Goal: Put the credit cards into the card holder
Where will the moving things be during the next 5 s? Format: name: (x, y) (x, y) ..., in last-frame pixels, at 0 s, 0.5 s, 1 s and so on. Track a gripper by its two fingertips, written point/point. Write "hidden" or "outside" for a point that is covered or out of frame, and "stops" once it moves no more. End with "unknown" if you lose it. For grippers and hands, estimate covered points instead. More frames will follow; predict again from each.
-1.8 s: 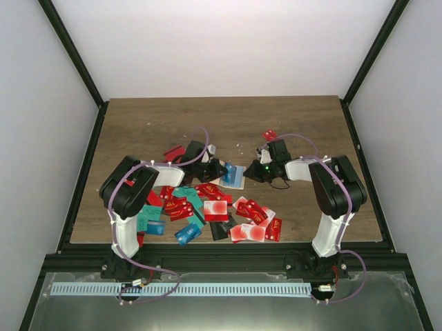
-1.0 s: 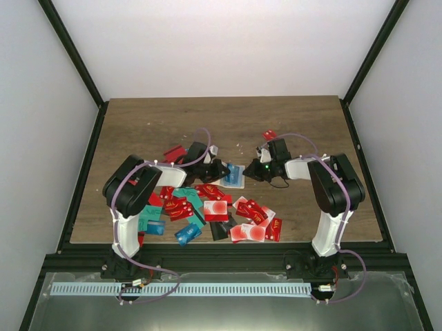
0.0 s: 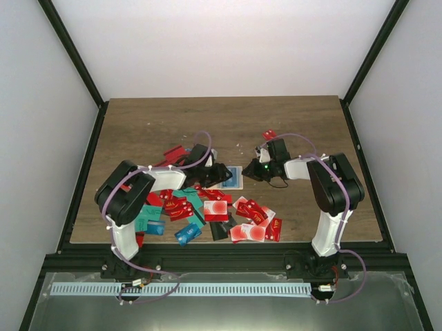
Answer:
blue credit card: (230, 177) (228, 178) (228, 178) (228, 178) (228, 178) (229, 177) (229, 177) (226, 177) (219, 177) (213, 177) (213, 177)
robot's left gripper: (221, 179)/(232, 175) (218, 172)/(227, 172) (222, 175)/(223, 175) (221, 179)/(222, 179) (222, 178)/(222, 178) (222, 178)/(222, 178) (222, 178)/(222, 178) (221, 178)/(222, 178) (213, 171)/(216, 171) (190, 166)/(192, 166) (174, 179)/(186, 177)
robot's right gripper: (242, 173)/(244, 174) (242, 168)/(244, 168) (240, 172)/(242, 173) (238, 171)/(241, 173) (234, 173)/(239, 176) (233, 176)/(238, 178) (231, 175)/(236, 178) (228, 175)/(233, 177) (222, 172)/(227, 174) (204, 167)/(208, 168) (213, 169)/(219, 169)

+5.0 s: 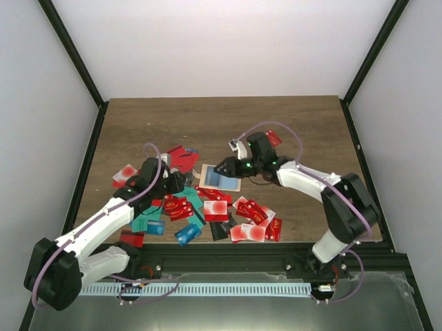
blue credit card: (188, 234) (188, 234) (188, 234) (190, 237) (192, 239) (196, 238) (205, 227) (231, 175) (233, 164) (232, 164) (228, 165)
robot's left gripper: (174, 180)/(186, 178) (182, 204)/(195, 203) (173, 223)/(183, 221) (178, 228)/(188, 226) (184, 236)/(193, 235) (189, 238)/(197, 236) (185, 228)/(202, 225) (187, 184)/(210, 182) (212, 164)/(223, 166) (222, 162)/(226, 164) (227, 164)/(228, 164)
robot's right gripper: (214, 170)/(220, 171) (220, 207)/(228, 207) (200, 241)/(210, 242) (196, 244)/(206, 247) (188, 243)/(198, 248) (192, 243)/(195, 245) (201, 236)/(202, 236) (225, 184)/(226, 184) (231, 172)/(231, 172) stops

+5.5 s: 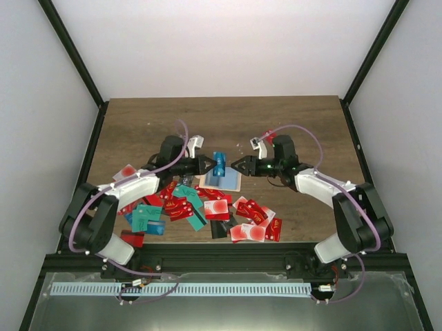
blue credit card: (219, 164) (214, 165) (216, 170) (217, 172) (218, 173) (218, 175) (218, 176) stops
robot's left gripper: (216, 163)/(216, 163) (211, 164)/(211, 164) (213, 169)/(214, 168) (215, 170)/(215, 170) (215, 171)/(216, 170) (215, 173)/(215, 173) (215, 174)/(215, 173) stops
robot's right gripper: (232, 165)/(239, 166) (235, 172)/(241, 174) (235, 174)/(240, 176) (235, 176)/(239, 177) (235, 176)/(239, 177) (237, 175)/(241, 176) (240, 177)/(244, 178) stops

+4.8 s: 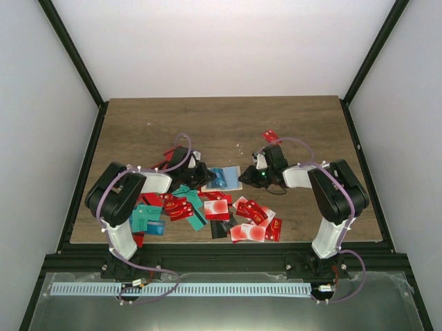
blue credit card: (219, 178) (220, 179) (224, 179) (228, 179) (225, 179) stops
robot's left gripper: (215, 176)/(216, 176) (218, 178)/(218, 178) (220, 178)/(221, 178) (224, 179)/(225, 178) (223, 179)/(232, 175) (209, 180)/(225, 175) (213, 176)/(215, 176) (216, 181)/(216, 181) stops
robot's right gripper: (239, 179)/(242, 180) (239, 179)/(242, 180) (239, 179)/(242, 180) (239, 179)/(242, 180) (239, 178)/(242, 179) (236, 173)/(240, 174) (231, 172)/(233, 173) (230, 176)/(233, 178) (229, 178)/(233, 180) (226, 178)/(230, 180) (222, 177)/(226, 179)

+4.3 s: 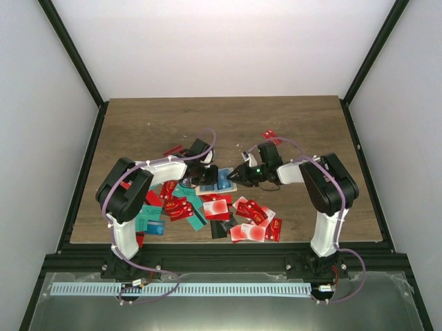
blue credit card: (224, 179) (223, 178) (222, 178) (216, 179) (211, 180) (207, 180) hidden hidden hidden hidden hidden
robot's left gripper: (216, 181)/(217, 181) (217, 181)/(217, 181) (216, 180)/(217, 180) (212, 176)/(213, 176) (193, 170)/(193, 170) (179, 180)/(184, 179) (192, 200)/(203, 200) (217, 217)/(227, 219) (240, 214)/(248, 217) (245, 222)/(253, 225) (248, 225)/(255, 228)
robot's right gripper: (227, 178)/(231, 180) (224, 177)/(228, 179) (222, 177)/(226, 178) (219, 176)/(223, 177) (202, 175)/(206, 176) (189, 176)/(194, 176) (218, 194)/(223, 194) (248, 215)/(255, 216) (259, 234)/(268, 237) (256, 238)/(264, 242) (258, 244)/(267, 248)

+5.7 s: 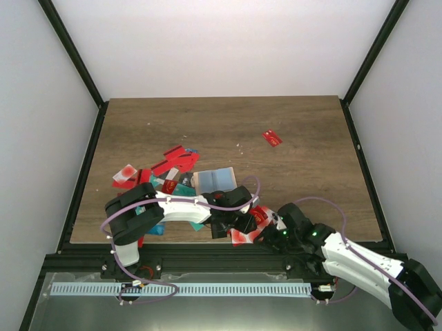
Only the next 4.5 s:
white card with red circles: (251, 234) (250, 233) (248, 222) (244, 193) (241, 162) (237, 145) (231, 138) (229, 141) (228, 154) (229, 171)
robot's left gripper: (249, 225)/(256, 228) (249, 224)/(255, 228) (239, 197)/(248, 200) (215, 173)/(226, 178) (214, 168)/(220, 168) (224, 156)/(225, 156) (229, 146)/(229, 146) (231, 143)/(231, 143) (231, 158)/(231, 158) (229, 176)/(230, 176)
robot's right gripper: (254, 241)/(260, 245) (256, 240)/(257, 240) (252, 231)/(253, 231) (248, 193)/(248, 193) (248, 172)/(248, 172) (241, 156)/(241, 156) (235, 150)/(235, 150) (233, 152)/(233, 153) (242, 150)/(248, 150) (240, 165)/(242, 164)

